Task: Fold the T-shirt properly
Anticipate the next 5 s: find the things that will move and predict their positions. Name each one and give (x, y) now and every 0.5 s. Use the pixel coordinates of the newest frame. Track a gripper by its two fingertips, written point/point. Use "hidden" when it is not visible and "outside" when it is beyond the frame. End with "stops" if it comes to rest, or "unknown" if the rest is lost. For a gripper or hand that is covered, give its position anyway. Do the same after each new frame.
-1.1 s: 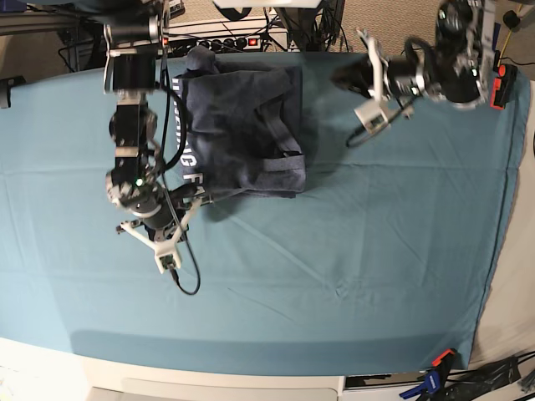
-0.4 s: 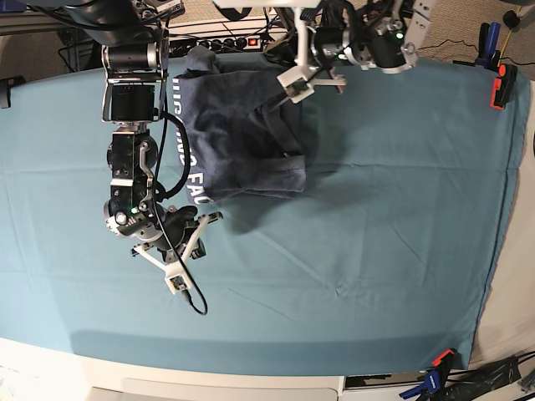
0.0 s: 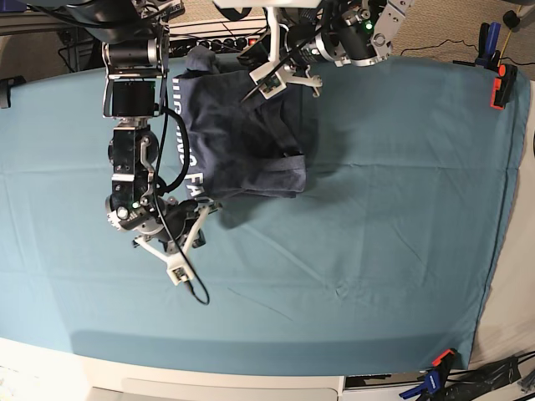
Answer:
dark blue T-shirt with white lettering: (241, 132) (241, 132) (237, 133) (246, 140) (252, 143) (253, 143) (253, 143) (253, 143) (260, 148) (275, 151) (284, 149)
robot's left gripper: (242, 56)/(242, 55) (256, 62)/(255, 61) (258, 77)/(257, 77) (294, 130)/(293, 129) (346, 174)/(345, 174) (351, 134)/(350, 134) (327, 92)/(326, 92) (293, 110)/(293, 110) (298, 141)/(297, 140) (306, 185)/(305, 184) (305, 200)/(304, 199)
robot's right gripper: (200, 234)/(199, 234) (202, 221)/(201, 221) (195, 201)/(195, 201) (178, 186)/(178, 186) (192, 172)/(192, 172) (183, 186)/(182, 186) (172, 220)/(172, 220) (198, 205)/(197, 205) (216, 174)/(215, 174) (231, 152)/(230, 152) (237, 117)/(237, 117)

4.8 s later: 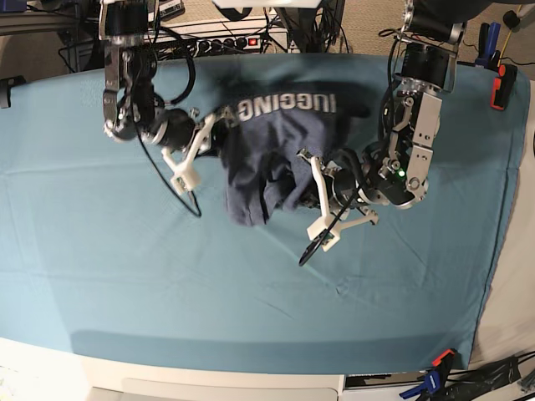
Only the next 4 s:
robot's left gripper: (305, 199)/(304, 198) (314, 203)/(313, 202) (382, 244)/(381, 244) (456, 174)/(455, 174) (450, 45)/(449, 45) outside outside outside outside
robot's right gripper: (235, 137)/(235, 137) (229, 129)/(228, 129) (193, 164)/(193, 164) (86, 151)/(86, 151) (81, 34)/(81, 35) outside outside outside (169, 36)/(169, 36)

